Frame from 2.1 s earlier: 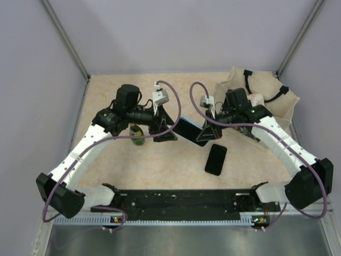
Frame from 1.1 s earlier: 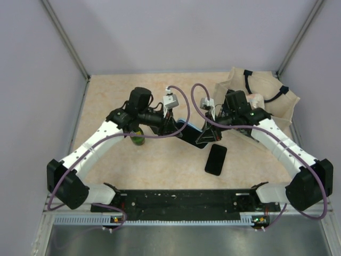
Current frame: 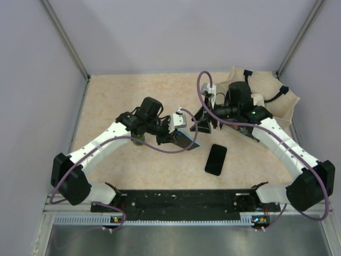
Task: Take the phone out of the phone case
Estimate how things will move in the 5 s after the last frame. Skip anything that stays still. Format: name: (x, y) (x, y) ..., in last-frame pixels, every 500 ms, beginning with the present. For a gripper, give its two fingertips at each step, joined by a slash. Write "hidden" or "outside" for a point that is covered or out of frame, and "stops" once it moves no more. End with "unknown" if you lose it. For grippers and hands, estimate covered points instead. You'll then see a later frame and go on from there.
black phone: (184, 140) (186, 141) (186, 142) (186, 143) (182, 146) (172, 154) (167, 157) (164, 156) (163, 153) (166, 146) (167, 145)
light blue phone case: (185, 139) (186, 140) (187, 141) (186, 142) (187, 141) (185, 139) (181, 139) (179, 136) stops
robot's left gripper: (177, 141)/(177, 142) (178, 142)/(178, 143) (179, 142)/(179, 143) (179, 143)/(179, 144) (176, 145)/(176, 146) (161, 156)/(161, 157) (160, 156)/(160, 157) (158, 155)/(158, 156) (154, 151)/(154, 152) (157, 145)/(157, 146) (160, 143)/(161, 144)
robot's right gripper: (190, 129)/(191, 120) (183, 132)/(185, 124) (182, 132)/(184, 125) (181, 135)/(183, 129) (180, 134)/(180, 133) (184, 131)/(185, 130) (176, 123)/(177, 123) (176, 121)/(183, 120) (183, 123)/(188, 114) (176, 150)/(175, 139) (168, 147)/(168, 146)

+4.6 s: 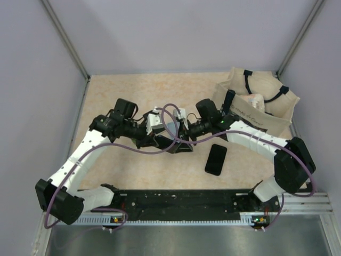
black phone: (167, 144) (167, 145) (167, 147) (162, 153) (161, 155) (161, 155) stops
robot's left gripper: (158, 144)/(158, 145) (160, 143)/(160, 144) (142, 124)/(151, 141) (132, 112)/(145, 127) (131, 112)/(144, 127) (131, 113)/(144, 128) (131, 113)/(144, 129) (131, 114)/(144, 129) (129, 110)/(143, 125) (126, 105)/(141, 120) (125, 106)/(141, 121)
robot's right gripper: (174, 151)/(174, 141) (167, 147)/(167, 146) (166, 150)/(166, 150) (161, 155)/(162, 155) (160, 159)/(161, 158) (159, 160)/(162, 158) (159, 160)/(164, 156) (164, 157)/(169, 152) (161, 137)/(167, 130) (156, 128)/(166, 119) (152, 127)/(164, 119)

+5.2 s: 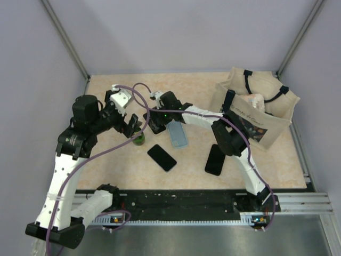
light blue phone case: (177, 134) (177, 134) (177, 134) (178, 134) (178, 134) (179, 134) (182, 135) stops
black phone in white case: (155, 122) (155, 122) (154, 123) (155, 123) (156, 124) (158, 125) (163, 123) (168, 122) (173, 124) (178, 132) (178, 132)
robot's right gripper: (151, 127)/(163, 119) (149, 129)/(161, 121) (149, 129)/(161, 120) (151, 129)/(162, 121) (151, 129)/(162, 121) (155, 130)/(165, 121) (160, 131)/(170, 122) (164, 126)/(174, 117) (169, 130)/(179, 121) (175, 138)/(184, 129) (175, 138)/(183, 129)

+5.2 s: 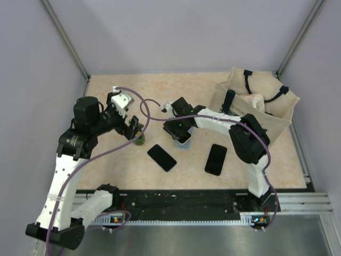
black phone in white case: (178, 132) (177, 131) (176, 131) (179, 129) (182, 123) (185, 110) (181, 104) (179, 103) (178, 105) (176, 105) (173, 110)
robot's left gripper: (128, 110)/(143, 124) (128, 110)/(143, 124) (128, 110)/(143, 124) (128, 110)/(143, 124) (126, 108)/(142, 121) (128, 96)/(145, 101) (145, 96)/(158, 96) (160, 99)/(168, 95) (171, 101)/(171, 101) (171, 103)/(171, 103) (164, 107)/(165, 108)
robot's right gripper: (174, 138)/(183, 129) (173, 138)/(182, 128) (171, 137)/(180, 127) (171, 136)/(180, 127) (175, 127)/(184, 118) (177, 114)/(187, 104) (175, 108)/(185, 96) (169, 112)/(178, 97) (170, 113)/(179, 98) (170, 115)/(180, 97) (182, 108)/(192, 92)

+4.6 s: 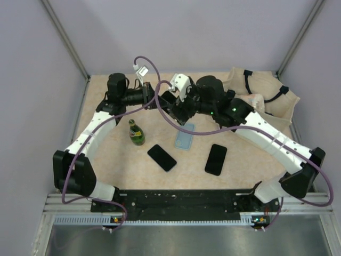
black phone in white case: (176, 105) (172, 112) (171, 115) (170, 116) (170, 118) (170, 120) (170, 124) (171, 126) (172, 125) (173, 126) (175, 129)
robot's left gripper: (169, 103)/(169, 103) (163, 108)/(163, 109) (164, 110)/(164, 112) (164, 110)/(164, 112) (164, 104)/(165, 116) (166, 103)/(168, 107) (168, 109)/(168, 110) (169, 113)/(169, 114) (169, 112)/(170, 112) (170, 115)/(171, 113) (171, 119)/(172, 116)
robot's right gripper: (171, 114)/(181, 95) (182, 117)/(189, 101) (180, 127)/(180, 115) (177, 123)/(177, 122) (178, 125)/(178, 124) (179, 127)/(179, 126) (179, 130)/(179, 128) (181, 132)/(181, 130) (182, 130)/(182, 129) (183, 131)/(184, 130) (185, 134)/(186, 132)

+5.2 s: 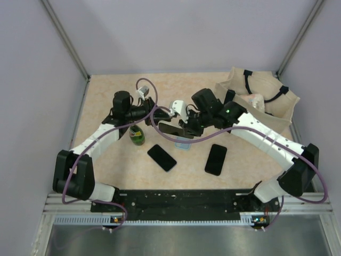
black phone in white case: (176, 130) (173, 127) (175, 126) (173, 127) (173, 129) (174, 137) (175, 142) (176, 143) (175, 142) (174, 138) (174, 137)
robot's left gripper: (171, 120)/(172, 117) (154, 102)/(159, 101) (152, 116)/(154, 130) (163, 126)/(162, 136) (163, 133)/(163, 135) (162, 142)/(161, 145) (161, 146)/(159, 150) (159, 144)/(157, 148) (156, 141)/(156, 144) (157, 127)/(156, 141) (160, 117)/(163, 129)
robot's right gripper: (184, 133)/(185, 131) (182, 129)/(182, 127) (184, 130)/(184, 128) (183, 130)/(183, 129) (182, 131)/(182, 130) (182, 139)/(182, 138) (182, 145)/(182, 144) (182, 146)/(182, 145) (182, 145)/(181, 144) (181, 141)/(181, 140) (182, 140)/(181, 139)

